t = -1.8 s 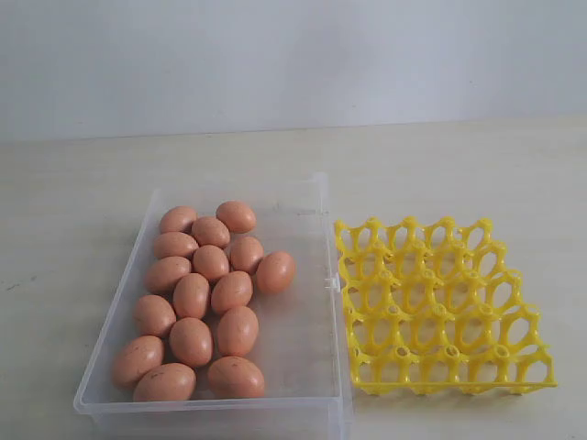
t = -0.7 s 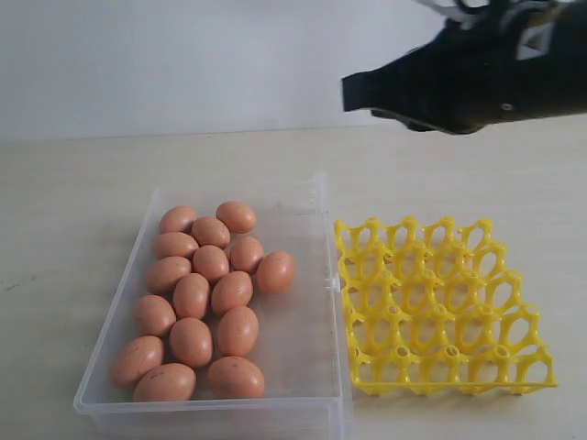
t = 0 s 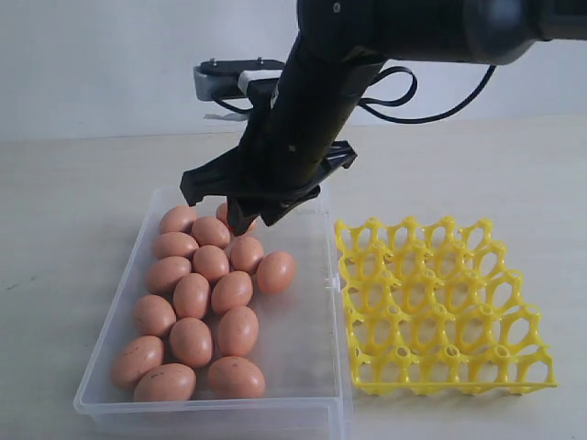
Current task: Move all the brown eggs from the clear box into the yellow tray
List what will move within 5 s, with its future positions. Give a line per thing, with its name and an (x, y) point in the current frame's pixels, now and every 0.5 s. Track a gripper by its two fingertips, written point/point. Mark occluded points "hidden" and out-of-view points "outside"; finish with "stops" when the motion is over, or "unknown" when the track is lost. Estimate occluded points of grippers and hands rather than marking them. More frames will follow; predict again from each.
brown egg: (275, 272) (275, 272) (277, 271) (298, 249) (333, 210) (362, 185) (367, 213) (358, 222) (356, 229) stops
robot's right gripper: (231, 227)/(263, 218) (240, 251)/(288, 241) (254, 269)/(299, 257) (263, 277)/(301, 267) (259, 193)/(297, 180) (345, 213)/(380, 193) (347, 224)/(382, 208) (341, 240)/(374, 223) (346, 221)/(380, 204) (280, 215)/(285, 212) (207, 280)/(258, 271)

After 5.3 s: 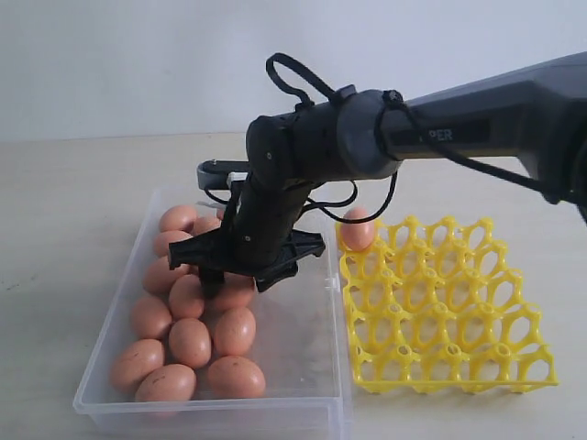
brown egg: (233, 292) hidden hidden hidden hidden hidden (397, 229) stops
brown egg: hidden hidden (250, 236) (250, 236) (250, 236) (250, 236) (250, 236) (253, 236) (257, 234) (261, 232) (262, 231)
robot's right gripper: (207, 292)/(257, 287) (230, 235)/(271, 222) (370, 190)/(411, 180) (379, 219)/(416, 206) (371, 209)/(405, 190) (370, 205)/(412, 181) (259, 187)/(303, 173) (190, 261)/(239, 259) (197, 250)/(240, 243) (320, 204)/(360, 186) (396, 195)/(437, 177)

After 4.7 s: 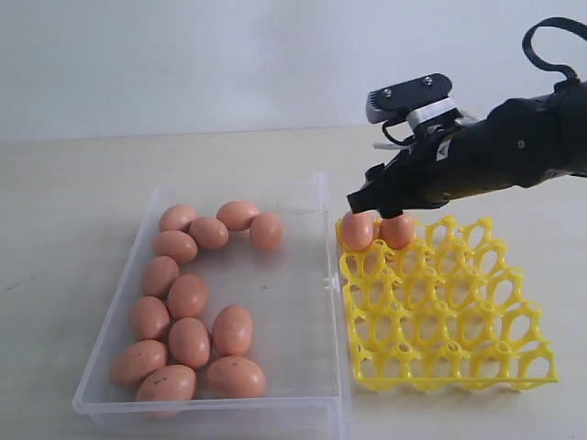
brown egg: (187, 296) (187, 296) (187, 296) (187, 296) (187, 296) (187, 296) (188, 296) (257, 253) (371, 182) (448, 162) (467, 185)
robot's right gripper: (361, 197)/(402, 182) (412, 209)/(450, 188) (421, 230)/(455, 205) (418, 227)/(454, 201) (421, 178)/(468, 148) (220, 212)/(231, 209) (156, 277)/(209, 270) (182, 287)/(220, 274) (320, 159)/(358, 145) (441, 162)/(481, 155) (440, 196)/(478, 192)

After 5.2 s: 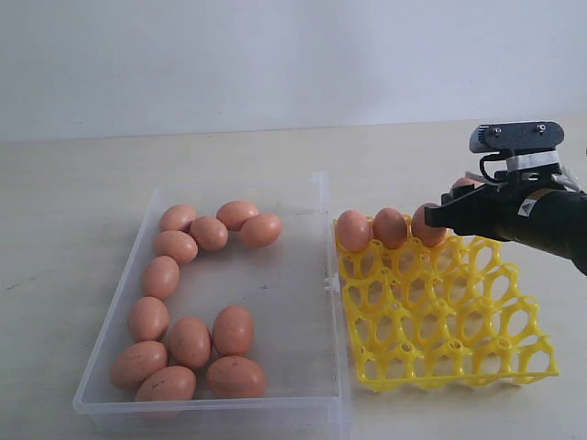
brown egg: (466, 196) hidden hidden hidden (463, 219) (463, 219) hidden (463, 219) stops
brown egg: (233, 331) (233, 331) (234, 331) (234, 331) (235, 331) (261, 295) (335, 201) (360, 222) (360, 245) (360, 258) (360, 258)
brown egg: (190, 342) (190, 342) (190, 342) (189, 343) (189, 343) (178, 346) stops
robot's right gripper: (444, 201)/(482, 198) (442, 205)/(490, 200) (362, 91)/(362, 91) (195, 302)/(248, 281) (208, 327)/(260, 307) (220, 296)/(259, 280) (325, 211)/(362, 196) (336, 228)/(371, 214) (338, 183)/(363, 172) (230, 328)/(281, 300) (207, 380)/(252, 340)

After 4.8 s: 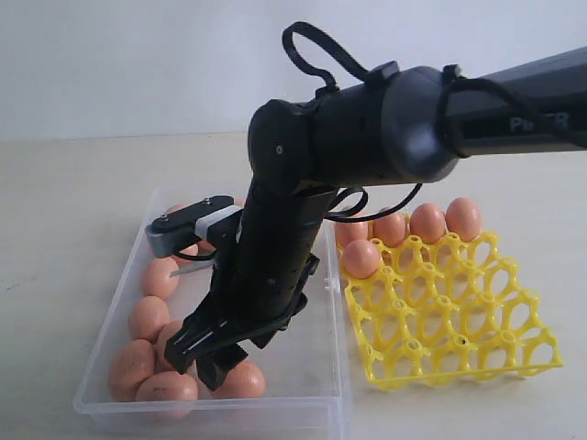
brown egg: (237, 379) hidden hidden hidden hidden (402, 255) stops
brown egg: (178, 346) (178, 346) (178, 346) (178, 346) (178, 346) (178, 346) (178, 346) (280, 275) (382, 205) (416, 210) (431, 234)
robot's right gripper: (207, 382)/(255, 343) (209, 385)/(252, 345) (221, 324)/(251, 293) (355, 190)/(392, 174) (379, 215)/(416, 204) (277, 196)/(329, 182) (145, 342)/(198, 312) (172, 274)/(212, 250) (363, 201)/(401, 185) (413, 221)/(450, 210) (410, 218)/(453, 203)

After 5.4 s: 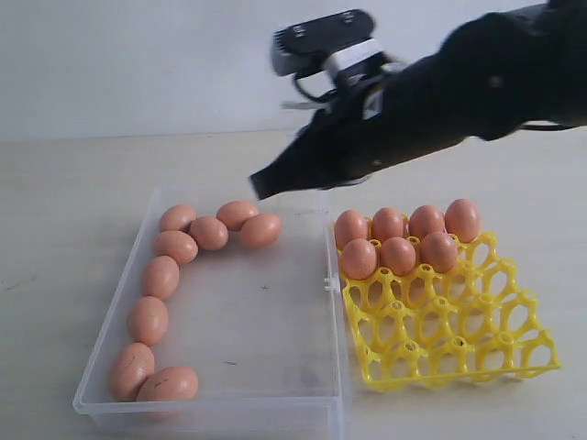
brown egg: (148, 320) (148, 320) (148, 321) (194, 250) (399, 206) (467, 210) (477, 241) (479, 248) stops
robot's right gripper: (285, 174)/(286, 174) (132, 311)/(190, 292) (122, 317)/(174, 299) (166, 276)/(206, 259) (405, 214)/(445, 203) (454, 219)/(495, 211) (450, 231)/(496, 218) (291, 185)/(296, 183) (115, 290)/(172, 269) (131, 281)/(182, 263) (144, 276)/(191, 262)

